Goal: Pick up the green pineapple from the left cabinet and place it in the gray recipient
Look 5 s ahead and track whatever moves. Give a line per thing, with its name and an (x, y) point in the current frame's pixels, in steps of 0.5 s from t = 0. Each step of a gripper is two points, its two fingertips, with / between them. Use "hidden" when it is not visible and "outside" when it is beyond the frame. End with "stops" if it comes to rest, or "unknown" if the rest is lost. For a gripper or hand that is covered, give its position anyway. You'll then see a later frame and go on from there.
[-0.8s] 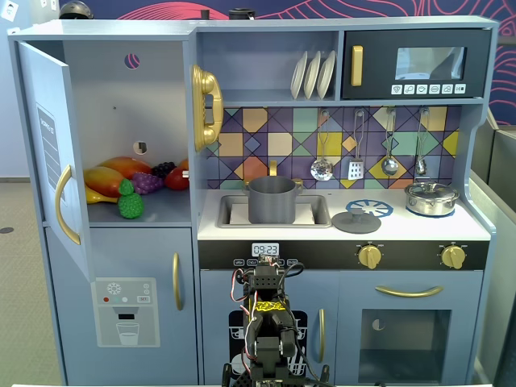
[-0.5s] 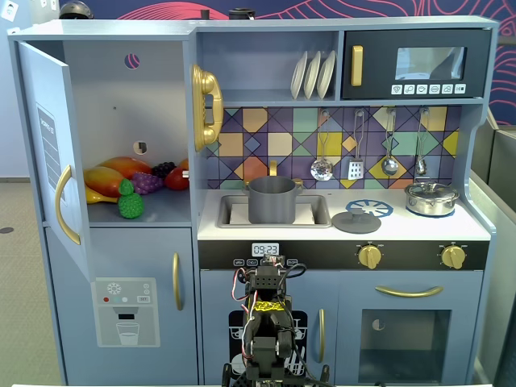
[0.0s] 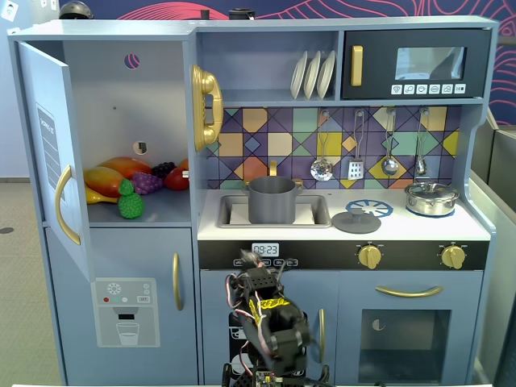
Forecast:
green toy pineapple: (130, 202) (130, 202) (130, 202) (130, 202) (132, 200) (145, 192) (183, 181) (237, 168) (270, 165) hidden (268, 199)
black robot gripper: (244, 273)/(248, 272) (162, 244)/(165, 242) (141, 229)/(152, 223) (123, 216)/(141, 207) (122, 209)/(141, 204) (133, 202)/(153, 195) (171, 189)/(191, 184) (226, 173)/(247, 171) (260, 168)/(281, 168) (258, 171)/(282, 171) (263, 216)/(277, 216)

